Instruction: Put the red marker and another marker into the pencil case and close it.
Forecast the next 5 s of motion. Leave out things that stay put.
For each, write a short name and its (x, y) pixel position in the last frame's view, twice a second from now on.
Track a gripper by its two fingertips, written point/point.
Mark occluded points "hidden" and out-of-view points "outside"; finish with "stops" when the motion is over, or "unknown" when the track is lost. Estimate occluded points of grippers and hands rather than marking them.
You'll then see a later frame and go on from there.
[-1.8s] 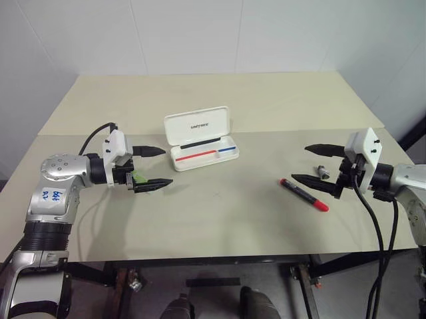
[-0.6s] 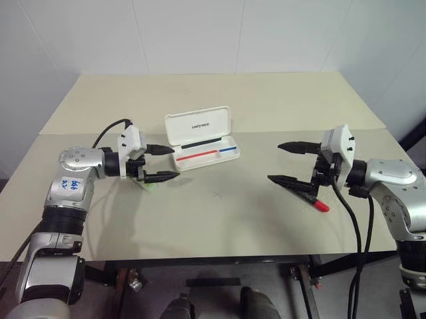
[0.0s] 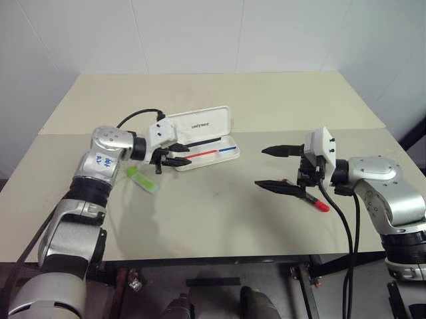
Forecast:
white pencil case: (202, 138) (202, 138) (203, 138) (204, 138) (205, 138) (213, 138) (219, 155) (230, 171) (233, 173) stops
left gripper: (190, 150)/(192, 162) (194, 157)/(196, 168) (197, 161)/(199, 171) (196, 161)/(198, 168) (196, 161)/(198, 167) (199, 163)/(201, 169) (201, 180)/(203, 186) (209, 196)/(210, 202) (219, 198)/(219, 214) (222, 193)/(222, 211) (208, 167)/(206, 201)
right gripper: (261, 152)/(254, 182) (262, 150)/(254, 181) (263, 149)/(253, 180) (265, 146)/(255, 177) (267, 142)/(256, 174) (267, 142)/(256, 174) (281, 154)/(270, 186) (288, 160)/(275, 191) (286, 159)/(273, 190) (280, 154)/(268, 185) (292, 161)/(280, 189)

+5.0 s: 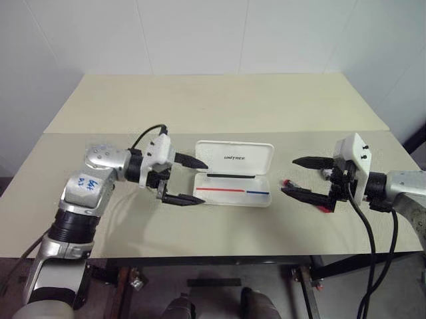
black marker with red cap: (308, 196) (304, 194) (305, 193) (306, 192) (315, 193) (256, 188) (241, 186) (229, 184) stops
left gripper: (208, 167)/(206, 201) (193, 139)/(188, 173) (187, 136)/(183, 170) (183, 133)/(179, 167) (168, 142)/(166, 175) (158, 163)/(160, 193) (161, 167)/(164, 196) (163, 169)/(167, 199) (167, 171)/(172, 199) (162, 165)/(178, 183) (146, 164)/(171, 169)
right gripper: (292, 161)/(280, 189) (320, 177)/(308, 197) (314, 185)/(306, 197) (310, 191)/(305, 197) (317, 191)/(315, 199) (260, 184)/(257, 193) (247, 182)/(244, 190) (235, 179)/(232, 187) (232, 173)/(232, 195) (268, 152)/(265, 182) (291, 137)/(283, 167)

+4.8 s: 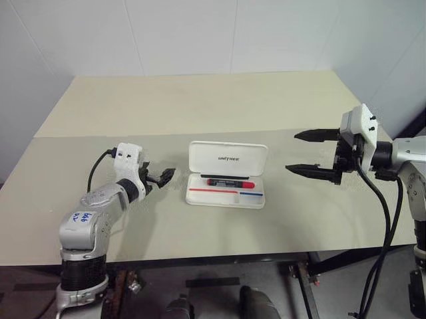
green highlighter: hidden hidden hidden hidden hidden (146, 155) (174, 154) (206, 170) (231, 186) (227, 198) (226, 196)
left gripper: (149, 162)/(175, 169) (141, 168)/(166, 170) (133, 174)/(156, 172) (132, 179)/(149, 175) (135, 180)/(146, 176) (140, 160)/(152, 158) (168, 156)/(176, 158) (201, 167)/(204, 175) (227, 180)/(225, 192) (223, 191)/(220, 203) (222, 189)/(220, 201)
right gripper: (294, 136)/(285, 167) (287, 138)/(279, 167) (280, 140)/(274, 168) (278, 139)/(270, 167) (278, 137)/(270, 165) (278, 136)/(270, 164) (287, 138)/(278, 166) (300, 141)/(288, 169) (310, 144)/(295, 172) stops

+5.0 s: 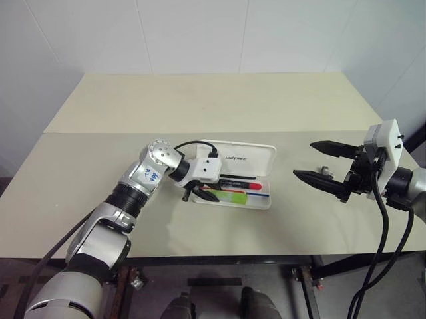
black marker with red cap: (238, 184) (238, 181) (238, 177) (238, 175) (238, 175) (238, 175) (238, 175) (236, 174) stops
green highlighter: (226, 196) (225, 193) (225, 191) (224, 189) (224, 190) (224, 190) (224, 190) (222, 190) stops
small grey metal piece: (325, 172) (325, 172) (325, 172) (325, 172) (325, 172) (325, 172) (325, 172) (323, 171) (321, 171) (321, 168) (314, 164)
left gripper: (222, 189)/(220, 201) (222, 187)/(220, 199) (222, 185)/(220, 196) (222, 182)/(221, 195) (226, 178)/(223, 203) (220, 161)/(217, 191) (210, 135)/(204, 168) (203, 126)/(199, 161) (205, 131)/(200, 165) (207, 132)/(203, 166) (208, 136)/(203, 170)
right gripper: (309, 145)/(292, 171) (308, 144)/(291, 171) (307, 143)/(291, 170) (307, 142)/(290, 169) (306, 142)/(290, 168) (313, 152)/(294, 170) (329, 165)/(304, 171) (327, 166)/(310, 171) (325, 166)/(313, 170) (322, 166)/(316, 169) (312, 161)/(308, 167)

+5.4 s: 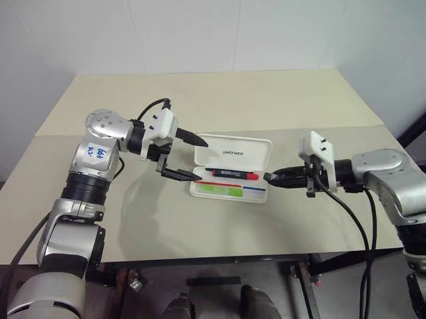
white pencil case: (229, 168) (229, 168) (229, 168) (228, 167) (228, 167) (228, 167) (230, 171) (232, 174) (232, 181) stops
small grey metal piece: (272, 177) (258, 184) (249, 191) (254, 189) (254, 189) (254, 189) (256, 190) (257, 190) (258, 191) hidden hidden
left gripper: (208, 146)/(202, 179) (209, 158)/(202, 190) (209, 167)/(202, 199) (208, 167)/(202, 199) (201, 153)/(199, 184) (192, 158)/(192, 161) (201, 153)/(200, 157) (209, 148)/(209, 152) (217, 154)/(216, 157) (217, 178)/(215, 181) (213, 177)/(213, 183)
right gripper: (271, 174)/(268, 182) (257, 181)/(255, 189) (248, 186)/(245, 195) (247, 174)/(246, 200) (271, 154)/(264, 183) (290, 146)/(280, 174) (290, 146)/(279, 173) (290, 146)/(278, 173) (290, 146)/(277, 172) (288, 147)/(275, 173) (288, 152)/(275, 176)

